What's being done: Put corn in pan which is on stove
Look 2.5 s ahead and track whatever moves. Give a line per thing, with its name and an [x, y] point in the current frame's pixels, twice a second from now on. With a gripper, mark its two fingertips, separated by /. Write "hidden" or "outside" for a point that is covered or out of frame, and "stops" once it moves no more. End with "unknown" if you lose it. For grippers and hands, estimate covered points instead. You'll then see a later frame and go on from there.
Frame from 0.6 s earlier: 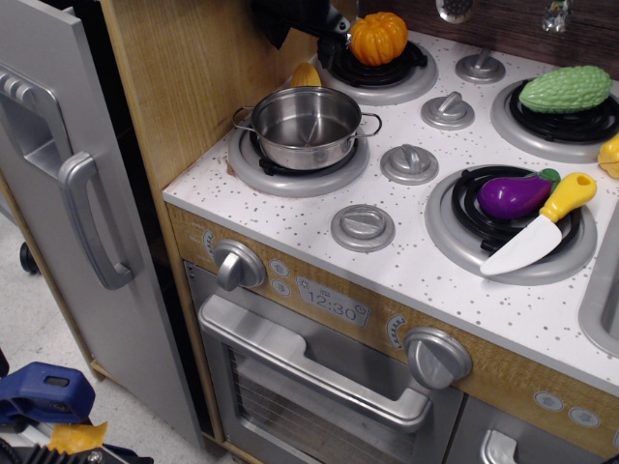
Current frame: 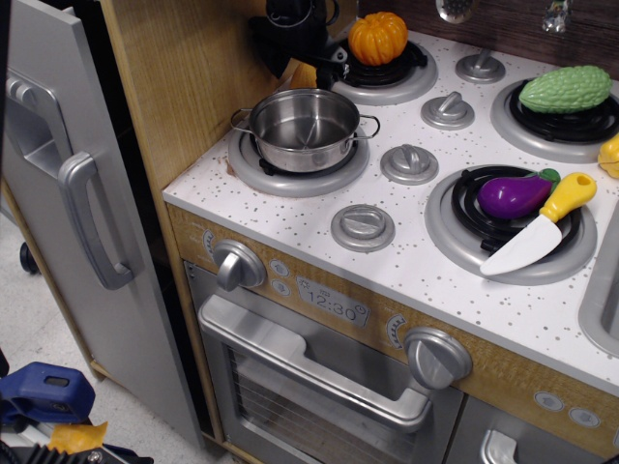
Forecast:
yellow toy corn: [305, 84] [305, 79] [305, 74] [306, 70] [322, 55] [342, 37]
black robot gripper: [278, 75]/[324, 90] [282, 69]/[325, 83] [287, 62]/[325, 76] [292, 55]/[326, 69] [308, 41]/[344, 56] [327, 25]/[367, 42]

